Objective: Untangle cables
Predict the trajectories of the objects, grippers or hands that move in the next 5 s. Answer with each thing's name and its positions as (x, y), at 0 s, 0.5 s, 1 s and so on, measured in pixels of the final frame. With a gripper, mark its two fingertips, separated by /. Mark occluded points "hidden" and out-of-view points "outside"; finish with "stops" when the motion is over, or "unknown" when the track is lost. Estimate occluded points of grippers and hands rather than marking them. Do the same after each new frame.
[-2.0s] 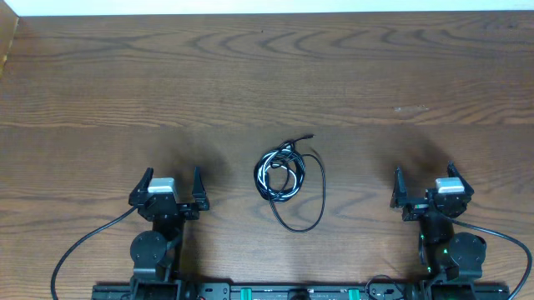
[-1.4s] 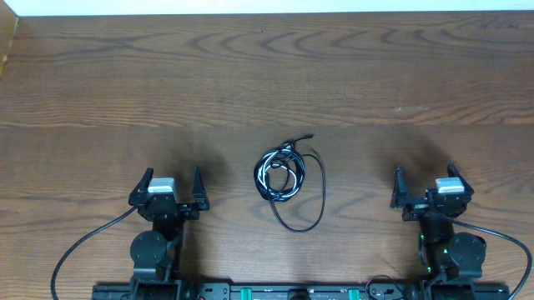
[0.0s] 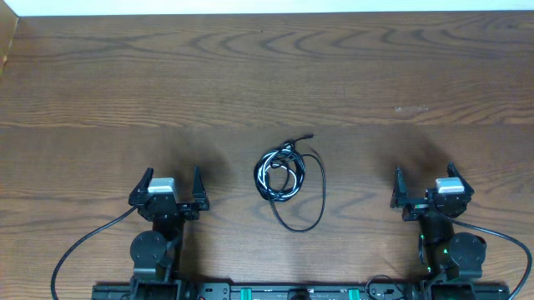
robot's left gripper: (153, 170)/(197, 169) (153, 170)/(197, 169) (167, 178)/(207, 176) (170, 148)/(213, 148) (203, 140)/(240, 140) (231, 149)/(266, 162) (235, 145)/(265, 159) (242, 153)/(269, 165) (246, 159)/(268, 169) (252, 159)/(268, 165) (259, 161)/(261, 162)

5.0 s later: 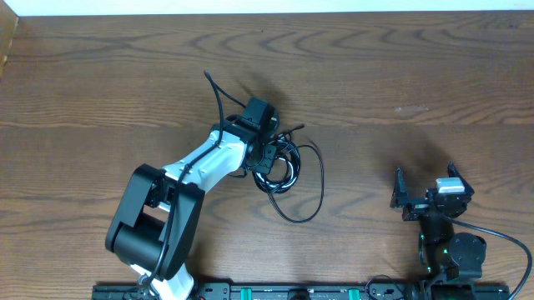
black cable: (284, 169) (285, 148) (284, 150) (284, 149) (282, 151) (280, 155) (279, 156) (294, 149) (302, 149) (304, 148) (309, 135)
white cable: (276, 164) (281, 141) (281, 144) (280, 144) (279, 146) (277, 152) (276, 153) (294, 147) (303, 147) (304, 147) (308, 133)
robot's left gripper: (259, 161)/(261, 162) (259, 140)/(261, 140) (259, 148)/(261, 148) (259, 148)/(261, 147) (258, 151)/(260, 151) (255, 159)/(257, 158) (255, 158)/(257, 158) (275, 150)/(277, 150) (283, 155)/(285, 154) (283, 155)/(285, 154) (289, 142)/(291, 141)
robot's right gripper: (398, 168)/(446, 164) (398, 168)/(446, 164) (398, 168)/(446, 164) (398, 168)/(446, 164) (398, 168)/(446, 164) (395, 168)/(442, 164) (391, 167)/(413, 170) (391, 167)/(411, 171) (398, 163)/(408, 171) (399, 164)/(402, 174) (384, 157)/(399, 174)

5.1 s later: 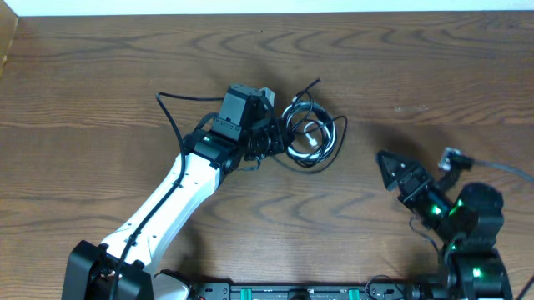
black cable: (310, 132) (311, 124) (310, 139) (311, 142) (309, 138) (306, 134) (312, 118) (322, 110) (327, 136) (327, 163) (328, 169)
white cable: (310, 130) (307, 123) (305, 138) (305, 142) (297, 141) (289, 140) (292, 126) (302, 103) (308, 132) (312, 157) (316, 163)
robot's left gripper: (291, 136)/(292, 136) (288, 131)/(290, 130) (284, 139)/(286, 139) (284, 142)/(286, 142) (296, 151)/(298, 152) (268, 150)/(270, 150) (270, 126)/(272, 126) (281, 109)/(283, 109) (287, 129)/(289, 130) (294, 153)/(295, 154) (300, 157)/(301, 158)
robot's right gripper: (377, 152)/(391, 167) (332, 165)/(339, 169) (333, 155)/(341, 160) (340, 146)/(345, 159) (345, 141)/(346, 154) (349, 127)/(349, 127) (336, 147)/(336, 147) (311, 173)/(329, 171) (327, 155)/(342, 149) (330, 141)/(341, 138) (329, 142)/(336, 140)

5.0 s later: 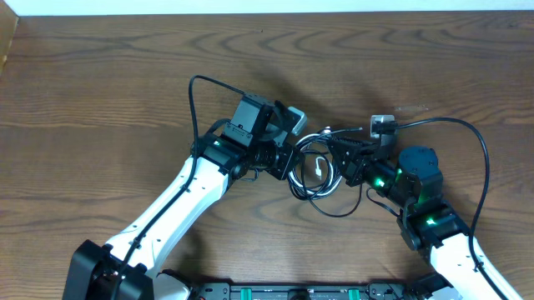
black cable: (328, 169) (327, 168) (326, 168) (307, 140) (313, 141) (316, 132) (326, 134) (338, 141) (343, 150) (337, 158) (310, 160)
white cable: (316, 163) (311, 166) (307, 168) (280, 137) (286, 136) (292, 128) (305, 129) (320, 141) (326, 153) (320, 159) (296, 148)
robot's left gripper: (300, 157)/(301, 158) (306, 166)/(308, 167) (294, 164)/(296, 166) (259, 133)/(261, 134) (260, 125)/(262, 126) (266, 123)/(269, 124) (281, 127)/(283, 127) (304, 143)/(306, 144) (306, 147)/(308, 148) (313, 159)/(314, 160) (276, 134)/(278, 135)
robot's right gripper: (329, 142)/(336, 140) (331, 138)/(331, 138) (369, 134)/(369, 134) (423, 143)/(425, 144) (363, 139)/(367, 137) (350, 127)/(351, 126) (348, 108)/(348, 113) (361, 88)/(359, 95) (366, 84)/(364, 91) (367, 82)/(367, 84) (436, 67)/(436, 67)

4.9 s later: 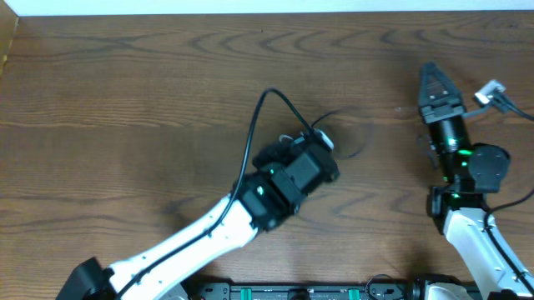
black cable: (313, 163) (300, 147) (310, 168) (310, 172) (309, 163) (312, 164) (317, 166) (320, 168) (340, 154) (346, 142) (335, 131)
white cable: (297, 152) (294, 132) (310, 158) (311, 159) (310, 148) (312, 149) (318, 155) (319, 158) (314, 161) (300, 148) (284, 128)
robot's left gripper: (282, 144)/(283, 146) (283, 122)/(285, 123) (304, 145)/(305, 147) (305, 144)/(306, 146) (301, 134)/(303, 135) (306, 137)/(307, 139) (316, 145)/(317, 147) (312, 144)/(313, 146) (299, 158)/(300, 160) (291, 148)/(292, 149) (249, 116)/(251, 116)
robot's right gripper: (427, 65)/(427, 65) (402, 93)/(403, 96) (374, 122)/(381, 123) (350, 133)/(353, 138) (340, 142)/(344, 153) (354, 122)/(355, 135) (355, 125)/(355, 132) (352, 130)/(352, 130) (417, 78)/(417, 78) (454, 106)/(454, 106) (462, 122)/(462, 122)

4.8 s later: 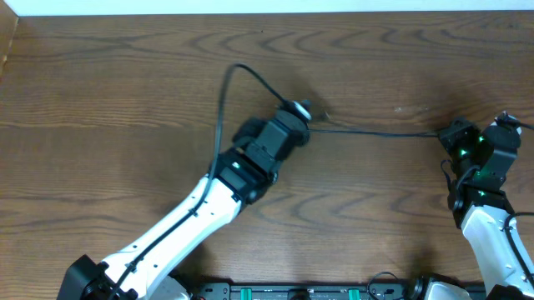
black cable: (334, 132) (338, 129) (342, 126) (340, 127) (337, 131) (328, 123) (326, 124) (320, 122) (313, 119) (316, 120) (319, 121)
white cable: (282, 129) (286, 126) (290, 124) (298, 124) (302, 127) (301, 124) (308, 128) (300, 126) (289, 121) (296, 125) (300, 127)
robot's left gripper: (263, 123)/(264, 124) (236, 112)/(238, 112) (250, 113)/(252, 114) (265, 120)/(267, 120) (288, 143)/(289, 143) (282, 135)/(283, 134) (290, 142)/(291, 142) (293, 144)/(294, 143) (277, 132)/(278, 131) (284, 133)/(285, 133) (285, 133)/(285, 133)
robot's right gripper: (459, 119)/(459, 119) (470, 137)/(470, 137) (468, 131)/(480, 151) (430, 96)/(455, 107) (381, 130)/(402, 121) (334, 162)/(345, 150) (334, 148)/(342, 141) (332, 146)/(333, 146) (360, 159)/(360, 159) (341, 143)/(342, 143) (329, 152)/(331, 151)

